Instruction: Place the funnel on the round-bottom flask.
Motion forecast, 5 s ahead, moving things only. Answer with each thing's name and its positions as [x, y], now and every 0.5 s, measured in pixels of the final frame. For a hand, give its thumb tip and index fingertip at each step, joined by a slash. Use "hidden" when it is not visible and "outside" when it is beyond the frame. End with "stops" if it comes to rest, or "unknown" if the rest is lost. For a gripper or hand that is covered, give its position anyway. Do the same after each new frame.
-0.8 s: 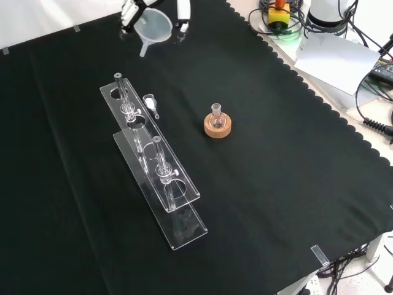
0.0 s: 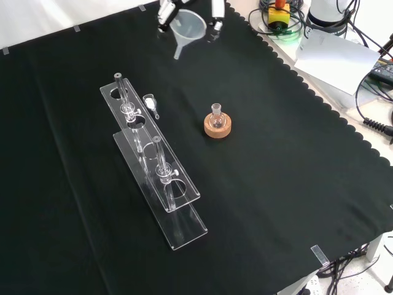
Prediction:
translucent plastic funnel: [187, 29] [196, 44] [206, 59] [214, 71] [217, 70] [221, 73] [222, 76] [221, 77] [221, 80] [220, 83] [220, 85]
white five-fingered robot hand: [211, 39]/[162, 37] [219, 52]/[173, 53] [228, 65]/[184, 69] [236, 76]/[193, 81] [239, 75]/[197, 81] [244, 77]/[201, 84] [244, 80]/[201, 86] [243, 82]/[200, 88] [242, 85]/[199, 91] [242, 87]/[199, 94] [241, 89]/[199, 96]

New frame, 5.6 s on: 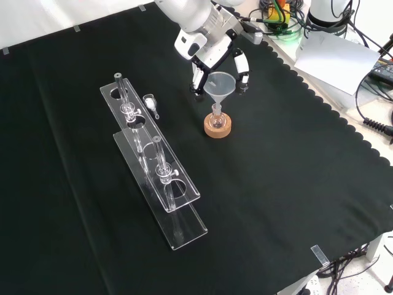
white five-fingered robot hand: [241, 92]/[199, 99] [241, 92]/[201, 100] [239, 92]/[199, 99] [239, 92]/[200, 100] [238, 92]/[199, 100] [237, 91]/[199, 98] [236, 90]/[198, 98] [235, 90]/[196, 98] [238, 91]/[195, 99] [241, 84]/[193, 90] [243, 78]/[192, 83]

